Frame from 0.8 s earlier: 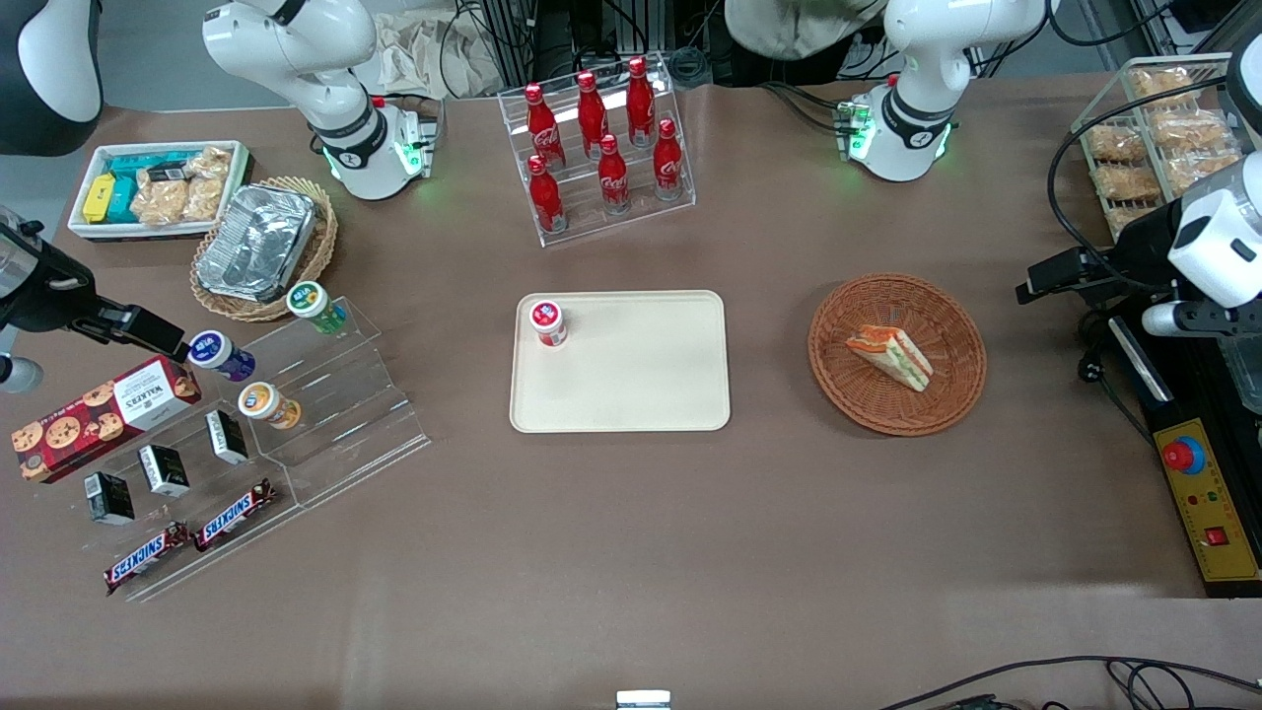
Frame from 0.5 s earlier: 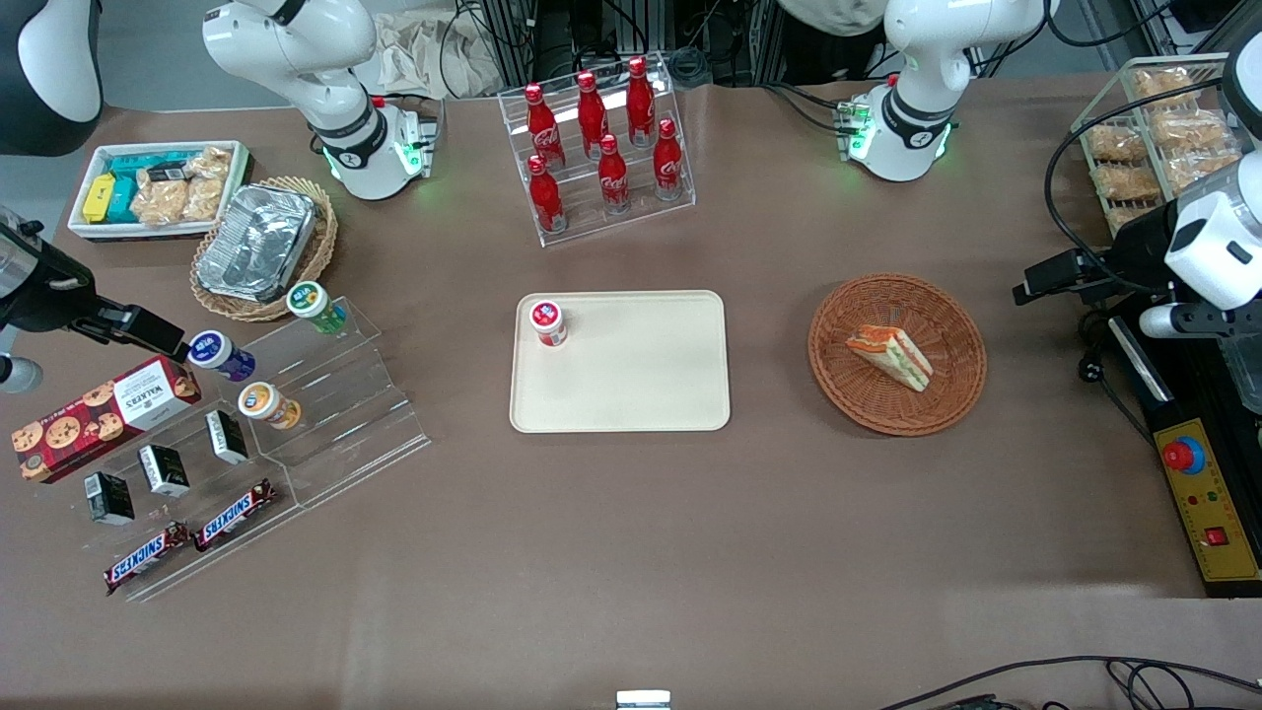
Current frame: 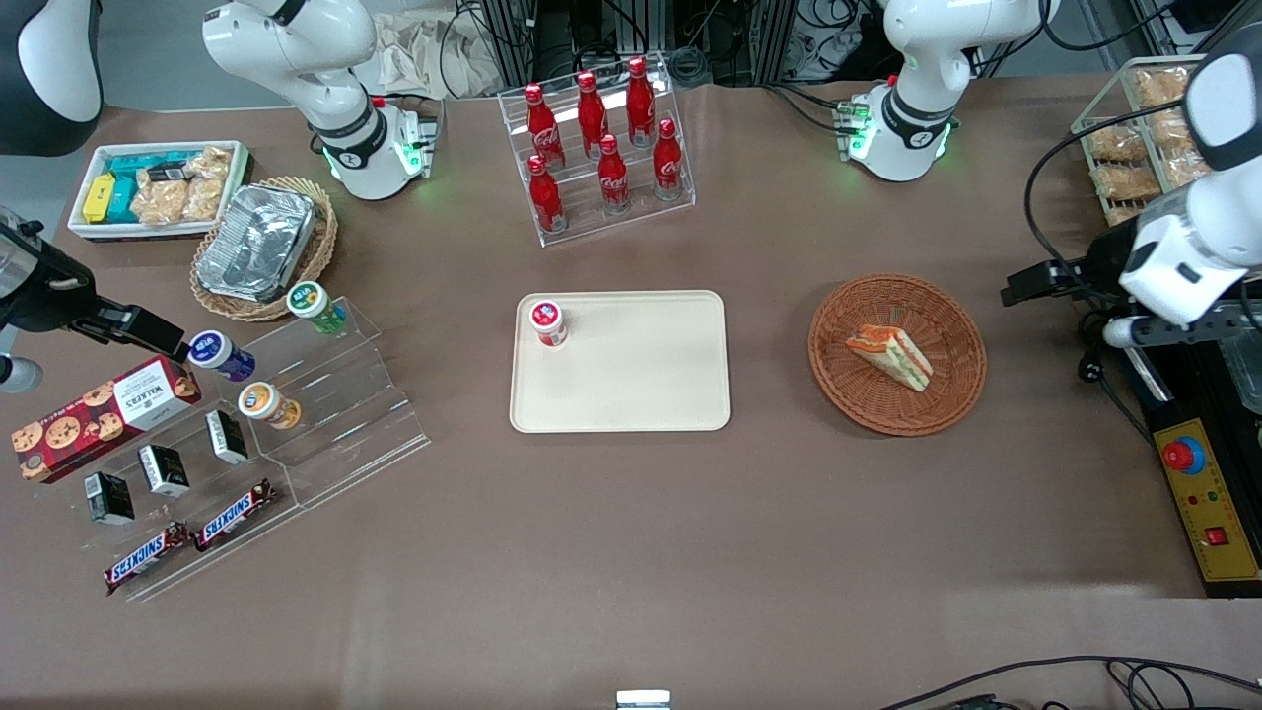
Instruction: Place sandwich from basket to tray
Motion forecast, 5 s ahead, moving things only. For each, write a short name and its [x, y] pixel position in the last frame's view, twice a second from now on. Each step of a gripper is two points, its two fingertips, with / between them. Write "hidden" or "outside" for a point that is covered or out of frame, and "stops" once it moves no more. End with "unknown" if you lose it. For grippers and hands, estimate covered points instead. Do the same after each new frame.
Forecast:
wrapped triangular sandwich: [891, 355] [891, 355] [891, 355] [891, 355] [891, 355] [891, 355] [893, 359] [900, 350] [949, 336] [992, 322] [899, 337]
gripper: [1004, 301]/[1064, 295] [963, 306]/[1019, 299] [924, 310]/[972, 293] [898, 346]/[935, 317] [870, 354]/[905, 322] [872, 356]/[904, 325] [882, 356]/[895, 344] [893, 347]/[901, 340] [951, 316]/[958, 310] [993, 309]/[1002, 304] [910, 303]/[921, 299]

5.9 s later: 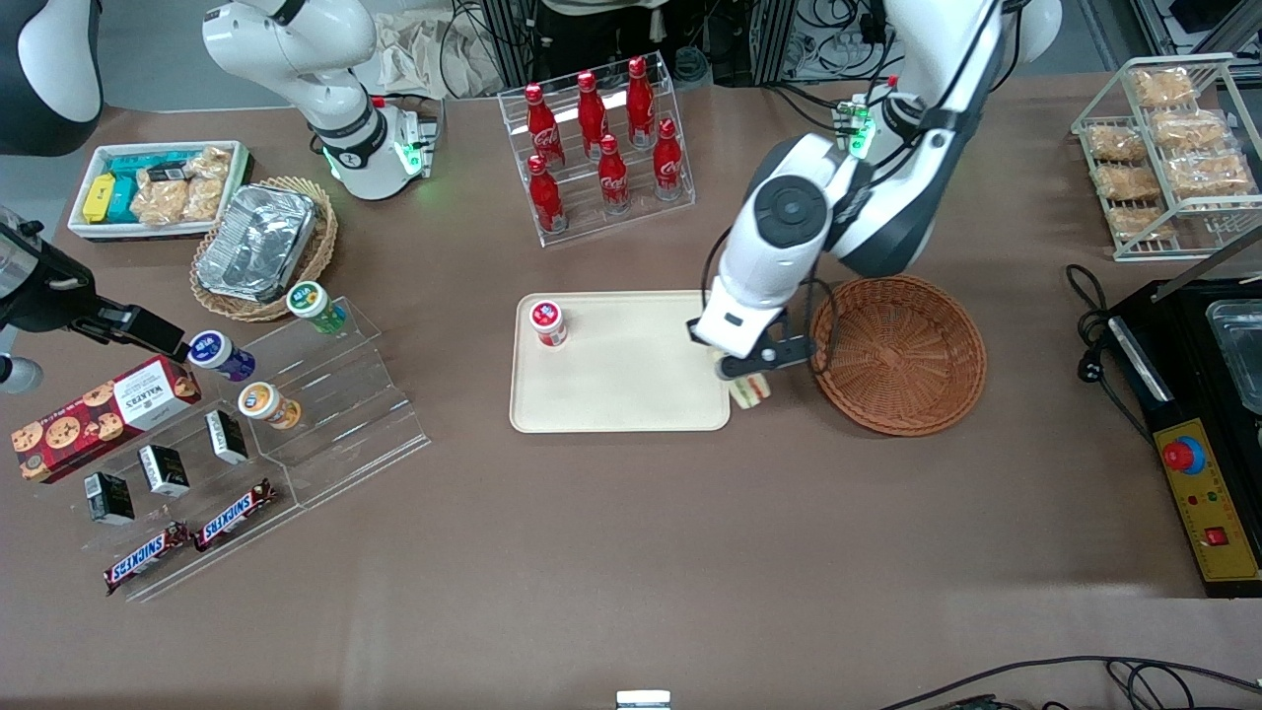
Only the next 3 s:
wrapped triangular sandwich: [735, 363] [697, 374] [683, 381] stops
gripper: [721, 344]/[730, 342] [671, 357]/[680, 356] [671, 362]/[680, 362] [676, 366]/[713, 367] [743, 382]/[802, 376] [885, 375]/[951, 368] [996, 340]/[1063, 335]

